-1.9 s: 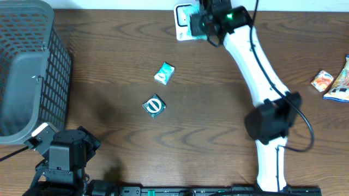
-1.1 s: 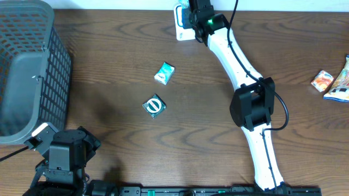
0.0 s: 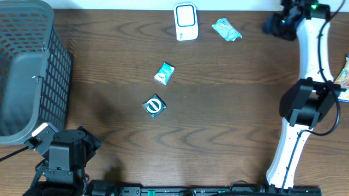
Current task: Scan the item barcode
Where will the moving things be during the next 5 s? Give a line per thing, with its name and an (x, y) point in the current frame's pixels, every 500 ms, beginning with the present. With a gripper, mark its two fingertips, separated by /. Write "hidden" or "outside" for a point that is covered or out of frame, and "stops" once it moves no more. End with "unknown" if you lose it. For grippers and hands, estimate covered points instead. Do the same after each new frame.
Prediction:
light teal crinkled wipes packet: (227, 29) (227, 29) (227, 29) (242, 32) (280, 46) (317, 59) (315, 96) (307, 105) stops
robot's right gripper: (263, 27)/(276, 31) (219, 14)/(242, 11) (221, 27)/(239, 24) (229, 35)/(232, 35) (242, 47)/(242, 47) (317, 59)/(317, 60) (317, 73)/(344, 85) (274, 30)/(298, 43) (180, 41)/(200, 43) (162, 65)/(178, 71) (164, 76)/(165, 76)

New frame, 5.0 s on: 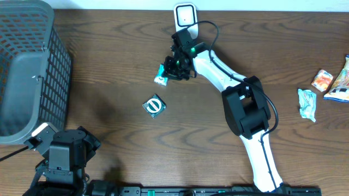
small teal and white tissue pack: (162, 75) (177, 82) (185, 76) (194, 71) (199, 68) (199, 69) (199, 70) (200, 71) (200, 71) (198, 72) (196, 70)
robot's right gripper: (164, 76)/(165, 76) (179, 82)/(179, 82) (192, 74)/(192, 74) (201, 70)/(201, 70) (201, 68)/(201, 68) (201, 68)/(201, 68) (201, 70)/(201, 70) (201, 71)/(201, 71) (201, 71)/(201, 71) (201, 71)/(201, 71) (197, 75)/(197, 75)

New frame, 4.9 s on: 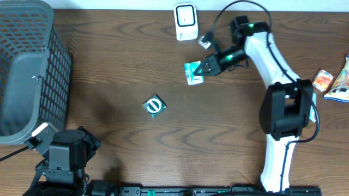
small teal and white tissue pack: (194, 73) (204, 57) (192, 32) (182, 15) (183, 19) (182, 19) (192, 21) (233, 39) (274, 56) (307, 71) hidden
robot's right gripper: (196, 73)/(196, 73) (204, 50)/(204, 50) (205, 7)/(205, 7) (191, 8)/(191, 8) (194, 10)/(194, 10) (194, 12)/(194, 12) (210, 16)/(210, 16) (287, 44)/(287, 44) (309, 65)/(335, 72) (286, 62)/(311, 74) (280, 86)/(306, 99)

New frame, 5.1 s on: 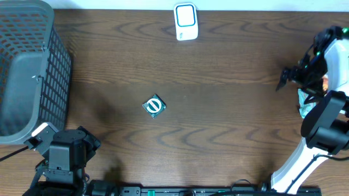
robot's right gripper: (278, 91)/(302, 103) (298, 111)/(298, 111) (306, 103)/(307, 103) (273, 73)/(286, 88) (207, 69)/(226, 75) (155, 93)/(176, 82) (151, 93)/(172, 79) (153, 104)/(171, 88) (146, 113)/(163, 95) (148, 115)/(163, 100) (148, 115)/(164, 101)

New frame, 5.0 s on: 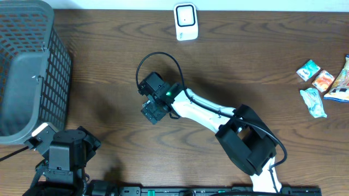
robot's right gripper: (148, 115)/(164, 101) (158, 100)/(177, 87) (154, 104)/(174, 90) (151, 111)/(171, 96) (151, 114)/(169, 97) (151, 116)/(168, 100) (152, 113)/(164, 102) (154, 111)/(165, 102) (160, 100)/(178, 90) (152, 106)/(170, 88) (154, 112)/(170, 93)

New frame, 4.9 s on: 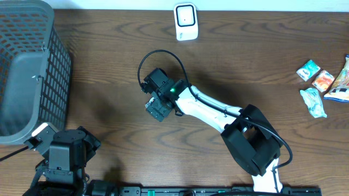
dark green square box with white round logo: (156, 105) (156, 105) (156, 105) (155, 105) (154, 106) (154, 106) (154, 106) (156, 106) (160, 98) (174, 73) (184, 54)
robot's right gripper: (154, 112)/(170, 93) (154, 115)/(168, 98) (155, 112)/(166, 101) (155, 108)/(165, 101) (157, 108)/(172, 97) (150, 114)/(166, 95) (150, 116)/(164, 100) (152, 113)/(161, 104) (155, 102)/(164, 98) (174, 75)/(178, 74) (185, 55)/(189, 45)

